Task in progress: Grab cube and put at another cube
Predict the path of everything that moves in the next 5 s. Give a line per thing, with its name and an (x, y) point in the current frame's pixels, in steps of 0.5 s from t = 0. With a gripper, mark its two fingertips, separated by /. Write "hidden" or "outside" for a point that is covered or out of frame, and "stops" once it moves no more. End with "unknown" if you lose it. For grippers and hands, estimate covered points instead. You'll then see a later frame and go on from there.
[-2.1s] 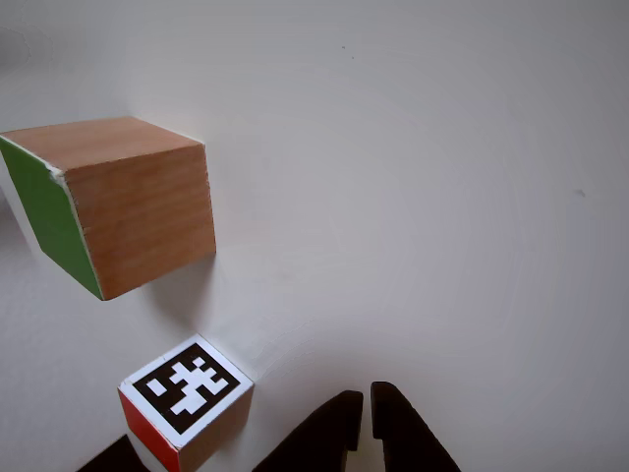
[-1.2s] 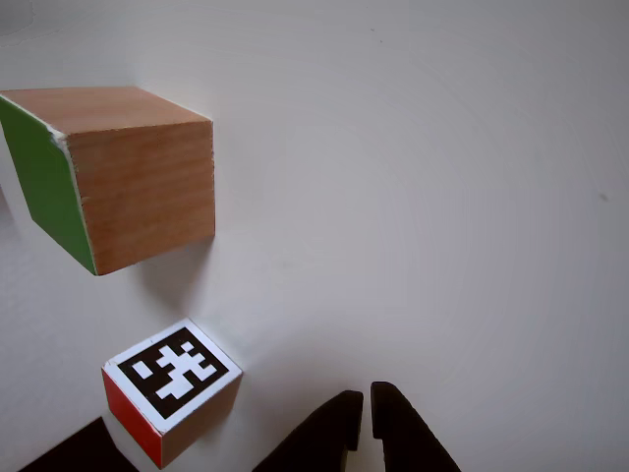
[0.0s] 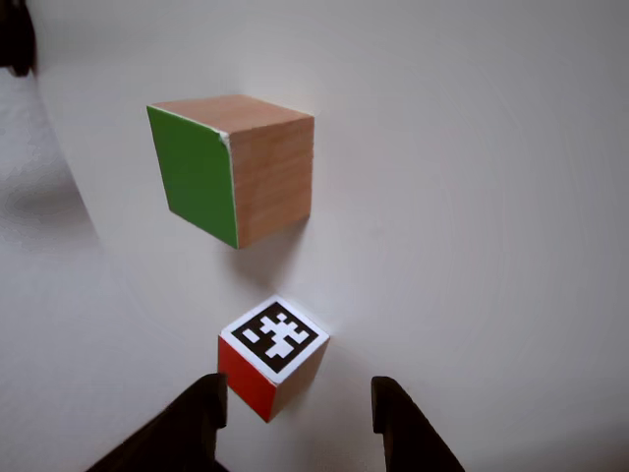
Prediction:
wooden cube with green face: (234, 165) (197, 229) (174, 264) (162, 237) (185, 267) (219, 279) (237, 290) (244, 331) (247, 371) (251, 410) (260, 433)
black two-finger gripper: (220, 375)/(378, 378) (170, 378)/(379, 377) (123, 385)/(379, 376) (121, 386)/(379, 376) (114, 387)/(379, 376) (102, 391)/(379, 376) (101, 391)/(379, 376) (105, 390)/(379, 377) (116, 388)/(379, 377) (126, 386)/(379, 377) (145, 383)/(381, 377)

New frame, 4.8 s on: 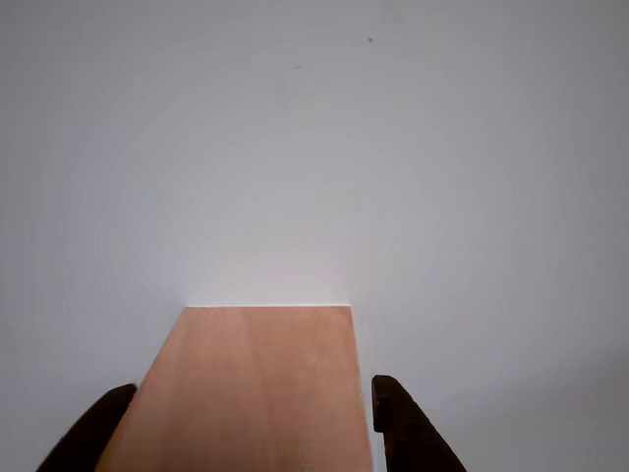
wooden cube with green face: (253, 434) (271, 433) stops
black two-finger gripper: (133, 384)/(379, 377) (164, 380)/(383, 377) (170, 380)/(383, 378) stops

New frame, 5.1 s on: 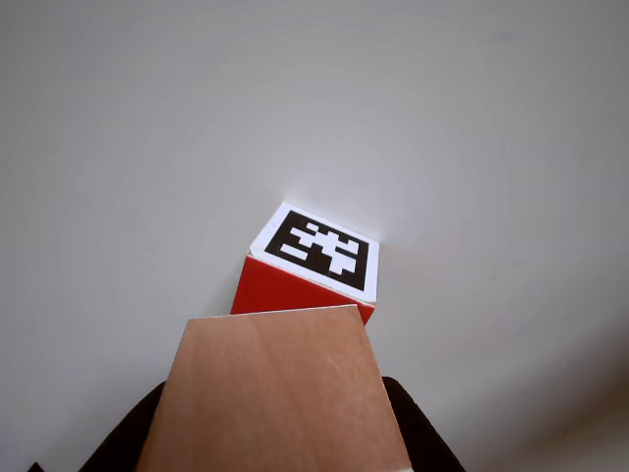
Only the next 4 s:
wooden cube with green face: (275, 433) (275, 433) (263, 402) (222, 322) (149, 169) (216, 257) (201, 449) (133, 461) (65, 470)
black two-finger gripper: (170, 380)/(383, 378) (170, 380)/(383, 378) (154, 380)/(380, 376) (140, 382)/(379, 376) (139, 382)/(379, 376) (170, 379)/(379, 377) (357, 391)/(378, 383) stops

